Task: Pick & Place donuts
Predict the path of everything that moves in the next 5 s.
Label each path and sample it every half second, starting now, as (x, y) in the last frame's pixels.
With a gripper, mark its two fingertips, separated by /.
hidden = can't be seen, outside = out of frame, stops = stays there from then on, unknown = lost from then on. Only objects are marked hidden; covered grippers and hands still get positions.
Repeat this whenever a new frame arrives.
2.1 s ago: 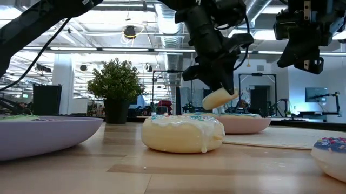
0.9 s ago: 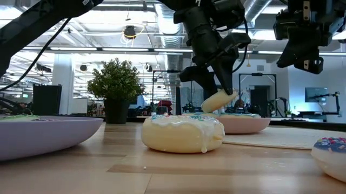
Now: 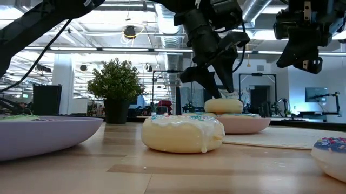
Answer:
robot's left gripper: (218, 98)/(230, 93) (207, 67)/(215, 61) (194, 24)/(194, 24) (178, 58)/(178, 58) (130, 58)/(130, 58) (88, 33)/(88, 33) (68, 45)/(68, 45) (64, 45)/(64, 45) (66, 42)/(66, 42) (63, 48)/(63, 48) (61, 48)/(61, 48)
robot's right gripper: (279, 67)/(279, 67) (277, 68)/(277, 68) (277, 68)/(277, 68) (280, 67)/(280, 67) (269, 61)/(269, 61) (230, 36)/(230, 36) (293, 68)/(293, 68) outside outside outside outside

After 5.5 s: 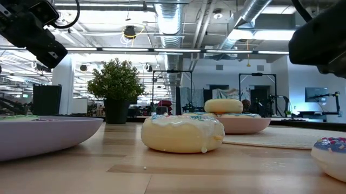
white donut with chocolate drizzle: hidden hidden (39, 60) (50, 77) (56, 92) (49, 91) (45, 96) (27, 117) (22, 127) stops
robot's left gripper: (58, 48)/(58, 48) (56, 47)/(56, 47) (54, 47)/(54, 47) (50, 44)/(50, 44) (48, 43)/(48, 43) (48, 43)/(48, 43) (48, 43)/(48, 43) (48, 43)/(48, 43) (48, 43)/(48, 43) (53, 39)/(53, 39) (68, 35)/(67, 35)
robot's right gripper: outside (216, 10)/(242, 37) outside/(38, 26) (19, 82)/(49, 101) (42, 92)/(79, 113) (21, 86)/(68, 113) (19, 83)/(66, 111) (19, 84)/(76, 116) (15, 14)/(77, 58) outside/(182, 20) (163, 70)/(207, 80)

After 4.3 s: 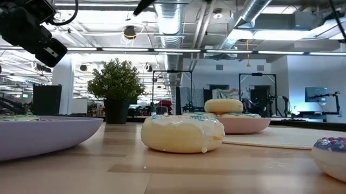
white-iced donut with blue drizzle: (183, 134) (183, 134) (183, 134) (183, 134) (183, 134) (183, 134) (179, 133) (180, 127) (194, 93) (201, 66) (204, 83)
robot's left gripper: (49, 43)/(49, 43) (58, 41)/(58, 41) (78, 35)/(78, 35) (84, 42)/(84, 42) (79, 39)/(79, 39) (79, 40)/(79, 40) stops
robot's right gripper: outside/(134, 17) (171, 61)/(219, 74) (166, 70)/(209, 80) (190, 68)/(236, 79) (194, 67)/(240, 75) (178, 106)/(221, 108) (180, 130)/(224, 130) (181, 131)/(205, 132) (202, 83)/(213, 84) (203, 67)/(211, 66) (212, 92)/(218, 88)

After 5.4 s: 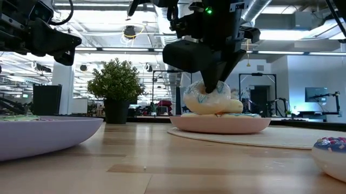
white-iced donut with blue drizzle: (207, 98) (207, 97) (213, 105) stops
robot's right gripper: (211, 91)/(217, 88) (210, 91)/(216, 87) (215, 102)/(228, 92) (212, 97)/(227, 85) (205, 82)/(220, 73) (204, 52)/(219, 49) (208, 76)/(216, 74) (208, 80)/(209, 80) (220, 89)/(220, 89) (224, 76)/(224, 76) outside

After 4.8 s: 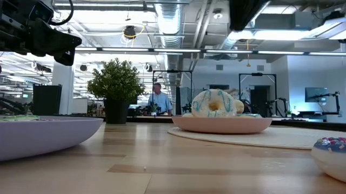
blue-iced donut with sprinkles: (341, 160) (341, 160) (341, 160) (341, 160) (341, 160) hidden hidden hidden (58, 59) (45, 96) (28, 109)
robot's right gripper: (235, 37)/(235, 37) outside (319, 3)/outside (314, 124)/outside (335, 180)/outside outside outside (8, 2)/(38, 29) (58, 59)/(81, 74) (18, 89)/(65, 114) outside/(45, 68)

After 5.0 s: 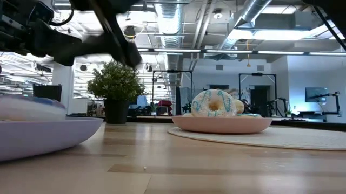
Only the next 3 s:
robot's right gripper: outside/(45, 68) outside/(52, 17) (173, 38)/(173, 39) (229, 29)/(229, 30) (255, 59)/(255, 59) (276, 58)/(276, 58) (286, 63)/(286, 63)

